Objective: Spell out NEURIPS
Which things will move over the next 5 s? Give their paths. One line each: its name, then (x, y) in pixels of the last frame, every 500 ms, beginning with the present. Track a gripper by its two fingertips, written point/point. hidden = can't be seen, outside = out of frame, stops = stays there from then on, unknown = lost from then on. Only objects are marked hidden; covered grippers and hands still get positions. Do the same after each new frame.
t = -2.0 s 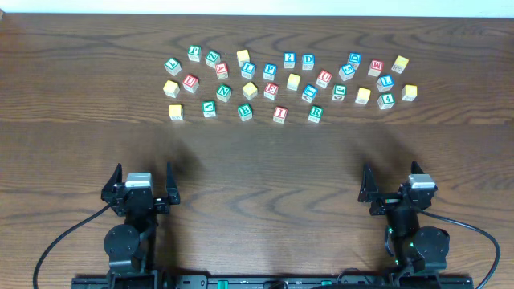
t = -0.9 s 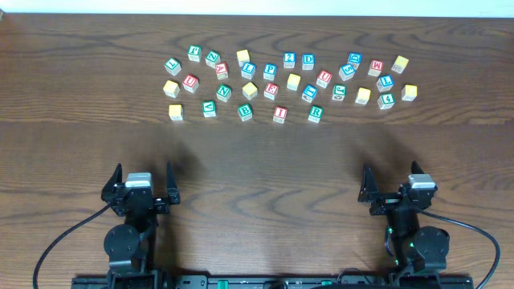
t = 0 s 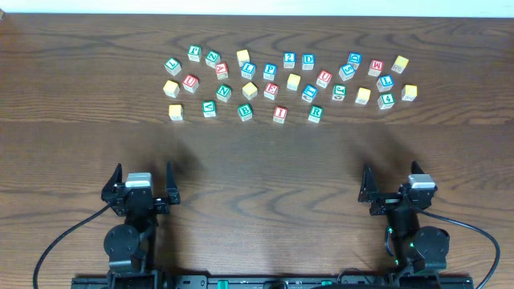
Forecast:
robot's left gripper: (121, 164)/(166, 164) (120, 163)/(165, 164) (121, 164)/(166, 165) (121, 164)/(166, 165) (121, 162)/(165, 161) (111, 130)/(157, 129) (95, 53)/(147, 56) (140, 18)/(183, 24) (176, 47)/(211, 52) (216, 48)/(253, 56) (206, 70)/(234, 72)

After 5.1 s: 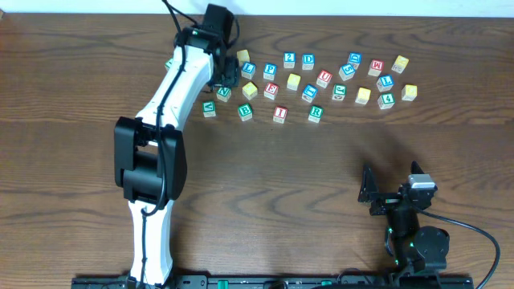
green N block: (224, 93) hidden hidden hidden hidden hidden (206, 146) (211, 153) (215, 153) hidden (230, 155)
robot's left gripper: (208, 76)/(234, 78) (212, 85)/(236, 88) (218, 87)/(241, 89) (226, 90)/(238, 92) (227, 84)/(236, 86) (210, 81)/(220, 82) (202, 136)/(213, 137) (210, 151)/(220, 151) (212, 150)/(222, 150) (227, 153)/(237, 153) (228, 153)/(242, 154)

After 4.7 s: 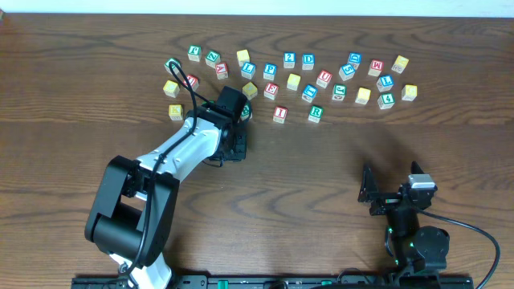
red E block: (271, 92) (271, 92) (271, 92) (271, 92) (271, 92) (271, 92) hidden hidden hidden hidden (236, 129)
robot's left gripper: (230, 153)/(240, 153) (227, 153)/(244, 154) (216, 116)/(239, 118) (215, 48)/(243, 55) (244, 35)/(267, 46) (270, 70)/(289, 81) (269, 82)/(285, 89) (272, 87)/(281, 91) (272, 80)/(281, 84) (250, 81)/(260, 85) (237, 118)/(247, 121)

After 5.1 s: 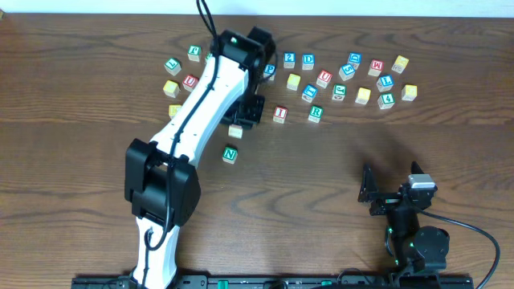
red E block: (236, 129) (250, 156) (247, 164) (246, 153) (242, 149) (240, 148) (241, 153) stops
robot's left gripper: (235, 126)/(246, 129) (251, 154)/(260, 157) (248, 162)/(258, 164) (247, 151)/(256, 153) (240, 144)/(249, 146) (240, 146)/(249, 148) (242, 154)/(252, 155) (243, 153)/(254, 154) (241, 145)/(255, 146) (183, 119)/(196, 117) (188, 161)/(192, 160)

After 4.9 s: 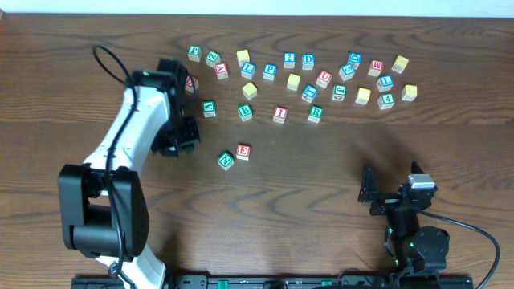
robot's left gripper: (183, 153)/(190, 152) (202, 173)/(203, 173) (219, 170)/(221, 170) (227, 170)/(229, 170) (229, 164)/(231, 164) (236, 163)/(237, 162) (233, 166)/(234, 166) (214, 107)/(227, 107) (198, 46)/(218, 46) (200, 45)/(228, 45) (180, 53)/(205, 57)

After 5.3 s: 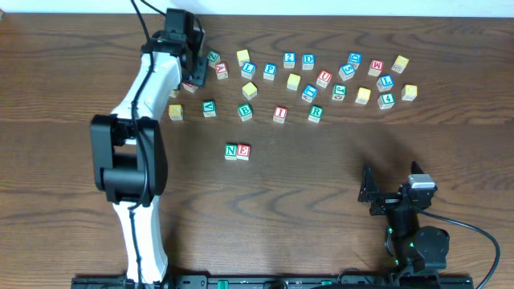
red U block: (190, 83) hidden hidden hidden (259, 141) (260, 150) (260, 156) (259, 157) stops
robot's left gripper: (183, 67)/(204, 73) (190, 78)/(204, 83) (192, 79)/(200, 82) (192, 63)/(202, 65) (247, 114)/(258, 116) (262, 154)/(272, 156) (260, 156)/(270, 157) (258, 156)/(271, 157) (256, 156)/(270, 158) (254, 152)/(267, 154) (260, 138)/(273, 141)

